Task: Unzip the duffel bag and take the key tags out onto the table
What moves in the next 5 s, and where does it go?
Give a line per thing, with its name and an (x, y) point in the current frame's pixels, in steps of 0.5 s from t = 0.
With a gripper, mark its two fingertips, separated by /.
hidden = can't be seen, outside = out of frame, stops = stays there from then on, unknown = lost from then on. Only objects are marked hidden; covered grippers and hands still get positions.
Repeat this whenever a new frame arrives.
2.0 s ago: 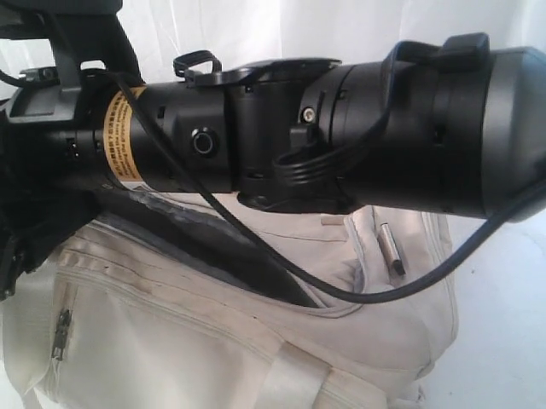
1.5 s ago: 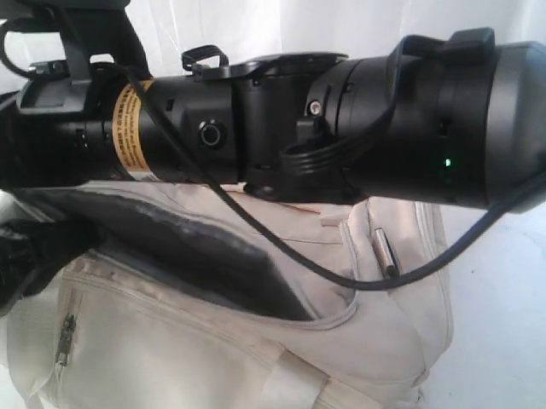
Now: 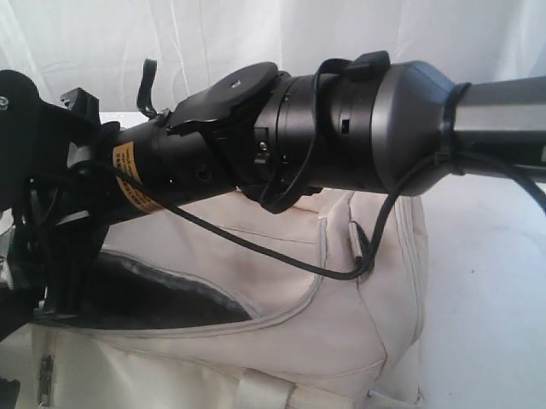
beige duffel bag: (212, 277) (212, 277) (212, 277) (212, 277) (212, 277) (212, 277) (212, 277) (212, 274) (212, 269) (212, 266) (213, 263)
robot's left gripper: (37, 239)/(42, 243) (32, 245)/(38, 249) (33, 240)/(38, 245) (34, 232)/(39, 237) (32, 229)/(38, 234) (31, 231)/(37, 237) (33, 222)/(39, 228) (23, 248)/(29, 252) (18, 260)/(24, 263) stops
robot's right gripper: outside outside (2, 247)/(13, 213) outside/(6, 232) outside outside (25, 231)/(25, 223) (83, 133)/(84, 131) (180, 87)/(181, 86) (250, 63)/(251, 62) (312, 30)/(314, 30)

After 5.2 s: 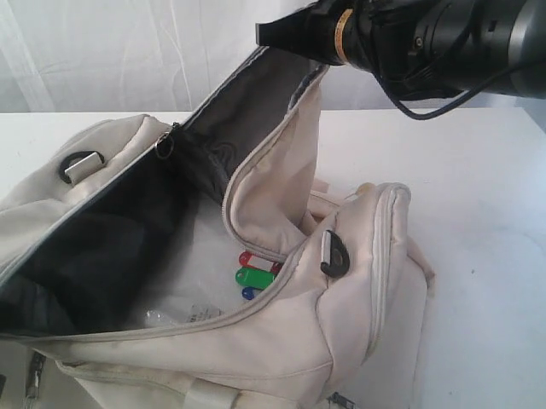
robot's right gripper: (305, 25)/(307, 25) (268, 15)/(300, 14) outside outside (157, 10)/(236, 13) outside (86, 93)/(159, 84) (183, 213)/(245, 184) (183, 269)/(242, 225) (236, 162)/(239, 161) (357, 109)/(360, 108)

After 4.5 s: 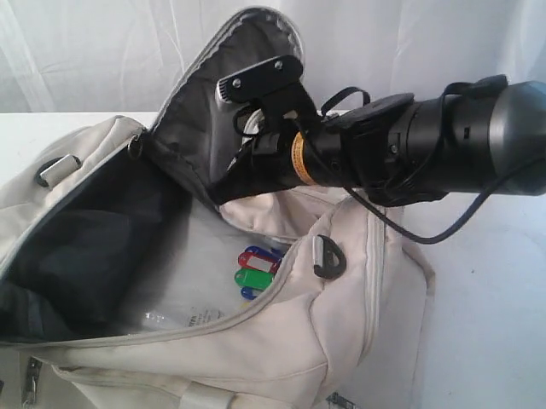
beige duffel bag: (215, 257) (218, 256) (218, 255) (218, 257) (217, 260) (213, 272) (212, 275) stops
ring of colourful key tags: (271, 278) (271, 278) (271, 278) (271, 278) (271, 278) (271, 278) (271, 278) (271, 279) (272, 280) (277, 278) (258, 228)
robot's right gripper: (236, 162)/(239, 161) (357, 109)/(360, 108) (333, 93)/(338, 91) (306, 102)/(377, 73) (292, 27)/outside (206, 129)/(277, 91) (195, 236)/(227, 208) (211, 270)/(248, 239) (253, 296)/(283, 259) (257, 279)/(270, 265) (234, 167)/(238, 163)

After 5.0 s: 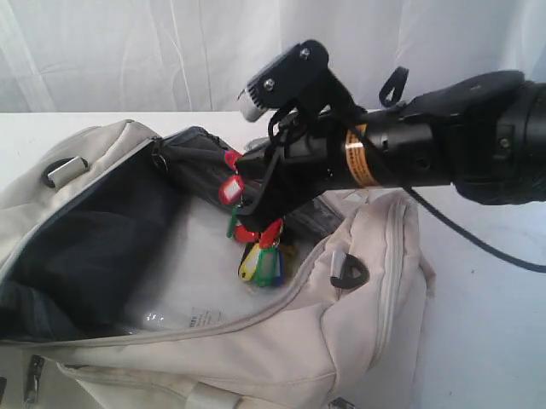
ring of colourful key tags: (258, 228) (317, 107) (427, 192) (536, 277) (512, 296) (488, 316) (490, 336) stops
robot's left gripper: (19, 267)/(25, 270) (18, 267)/(24, 270) (18, 269)/(24, 271) (18, 269)/(24, 272) (18, 269)/(24, 272) (18, 269)/(24, 272) (18, 269)/(24, 272) (18, 268)/(24, 271) (5, 233)/(33, 248) outside outside
robot's right gripper: (234, 167)/(238, 163) outside outside outside (484, 240)/(490, 237) (478, 243)/(484, 241) (460, 246)/(518, 230) outside outside outside outside

